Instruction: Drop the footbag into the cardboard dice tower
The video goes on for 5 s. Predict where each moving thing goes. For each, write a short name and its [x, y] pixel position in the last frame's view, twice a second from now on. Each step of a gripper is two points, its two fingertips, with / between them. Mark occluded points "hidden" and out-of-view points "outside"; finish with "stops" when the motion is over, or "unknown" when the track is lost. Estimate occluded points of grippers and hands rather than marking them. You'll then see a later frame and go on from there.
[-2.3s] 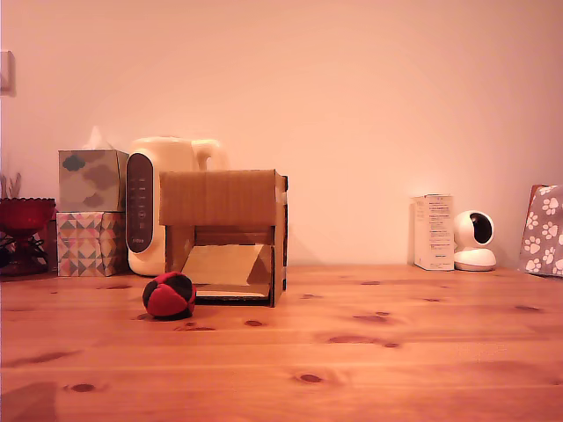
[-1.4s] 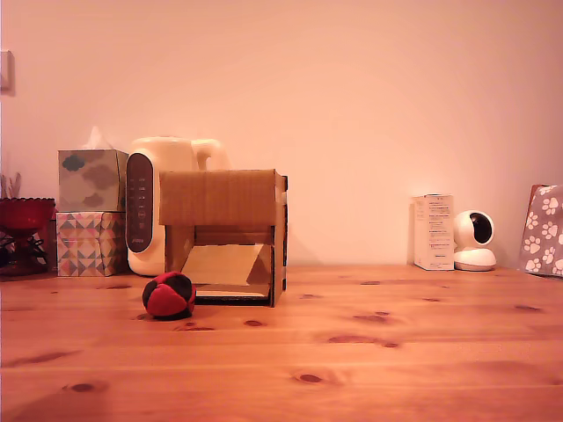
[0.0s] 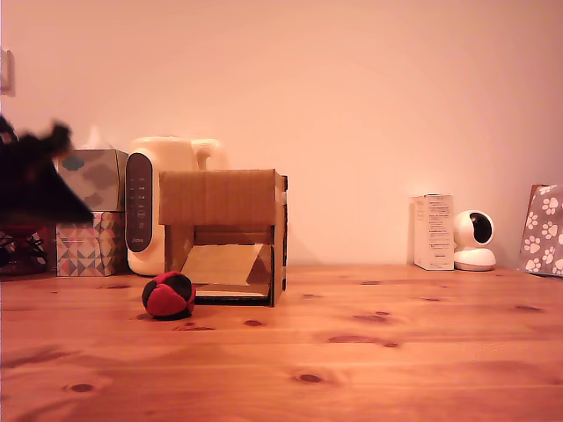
red and black footbag: [169, 295] [169, 295] [169, 295] [169, 295] [166, 273] [162, 250] [159, 228] [160, 146] [183, 96] [204, 121] [208, 205]
gripper: [88, 215]/[89, 215] [117, 241]/[118, 241] [130, 257]/[159, 252] [146, 279]/[192, 275] [155, 286]/[201, 284] [167, 301]/[184, 300] [161, 240]/[172, 238] [160, 142]/[171, 139] [177, 87]/[188, 83] [218, 120]/[227, 117] [227, 144]/[236, 141]

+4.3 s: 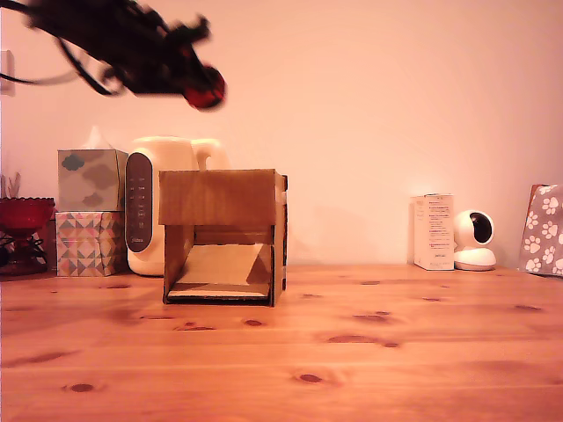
red and black footbag: [203, 88] [206, 171] [210, 255] [194, 288] [182, 300] stops
gripper: [203, 90]/[212, 87] [227, 142]/[235, 139] [216, 147]/[246, 141] [205, 139]/[223, 133] [206, 118]/[207, 118] [166, 129]/[167, 128] [136, 187]/[137, 187] [144, 234]/[159, 229] [152, 244]/[196, 238] [160, 268]/[203, 266] [171, 287]/[213, 287]

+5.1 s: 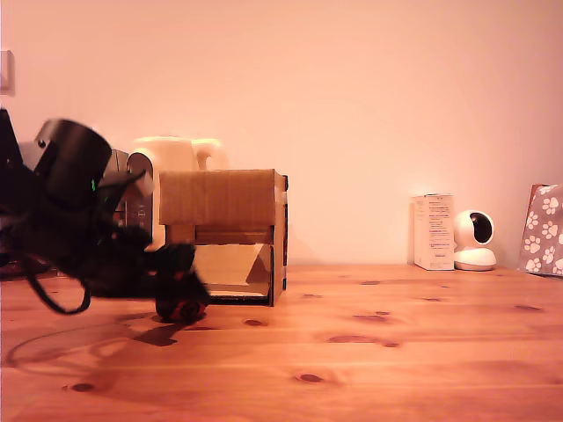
red and black footbag: [182, 300] [176, 242] [169, 184] [167, 117] [185, 89] [210, 128] [227, 234] [225, 289] [223, 296] stops
gripper: [170, 293]/[208, 294] [176, 300]/[189, 300] [170, 206]/[181, 202] [169, 103]/[180, 98] [180, 77]/[191, 73] [213, 127]/[224, 125] [213, 141]/[234, 137] [194, 136]/[226, 127] [196, 122]/[198, 121] [176, 149]/[176, 149] [141, 221]/[141, 221]

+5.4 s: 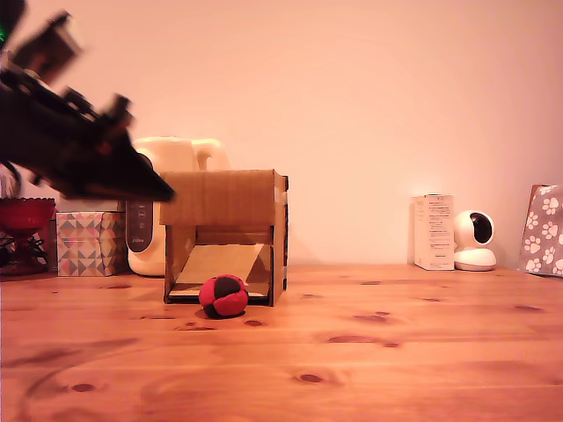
red and black footbag: [223, 296] [223, 296] [223, 296] [223, 296] [223, 296] [218, 261] [207, 173] [203, 119] [208, 115] [219, 127] [221, 149]
gripper: [171, 194]/[171, 194] [176, 239]/[210, 233] [194, 256]/[235, 252] [212, 286]/[253, 284] [223, 292]/[244, 292] [224, 293]/[233, 293] [210, 204]/[218, 200] [208, 88]/[217, 84] [211, 106]/[220, 104] [223, 118]/[231, 117] [221, 142]/[235, 140]

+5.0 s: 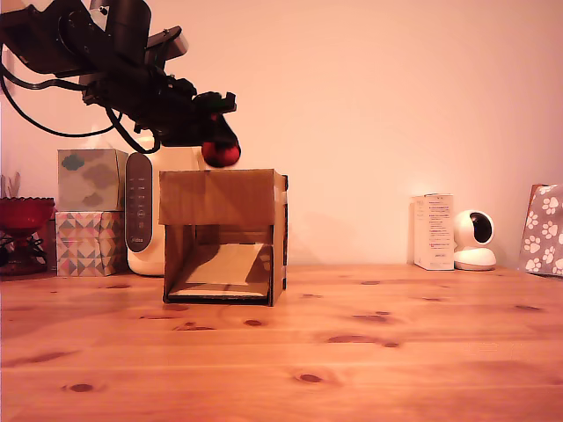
red and black footbag: [221, 149] [197, 295] stops
gripper: [221, 142]/[235, 140] [200, 150]/[237, 141] [210, 117]/[212, 116] [199, 131]/[199, 131] [164, 188]/[164, 187] [147, 224]/[148, 224] [157, 205]/[158, 205] [168, 220]/[177, 219] [164, 258]/[205, 255] [178, 277]/[221, 276] [186, 305]/[216, 305]

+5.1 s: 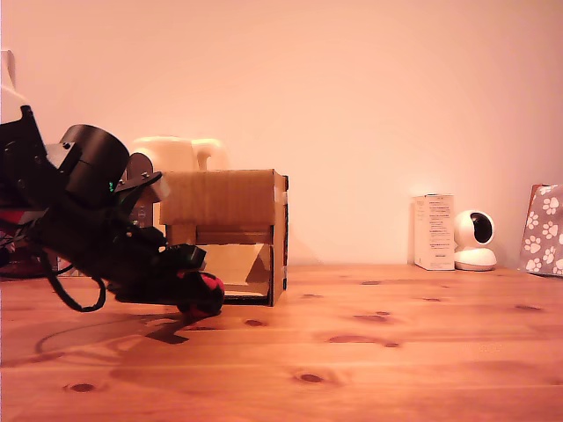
red and black footbag: [200, 295] [188, 258] [175, 172] [184, 89] [206, 64] [222, 121] [207, 204] [187, 299] stops
gripper: [192, 303]/[212, 303] [184, 268]/[195, 266] [170, 170]/[181, 166] [182, 90]/[192, 86] [209, 86]/[218, 82] [222, 133]/[231, 130] [209, 152]/[239, 142] [208, 157]/[214, 155] [212, 133]/[213, 132] [200, 147]/[200, 147] [154, 174]/[155, 174]

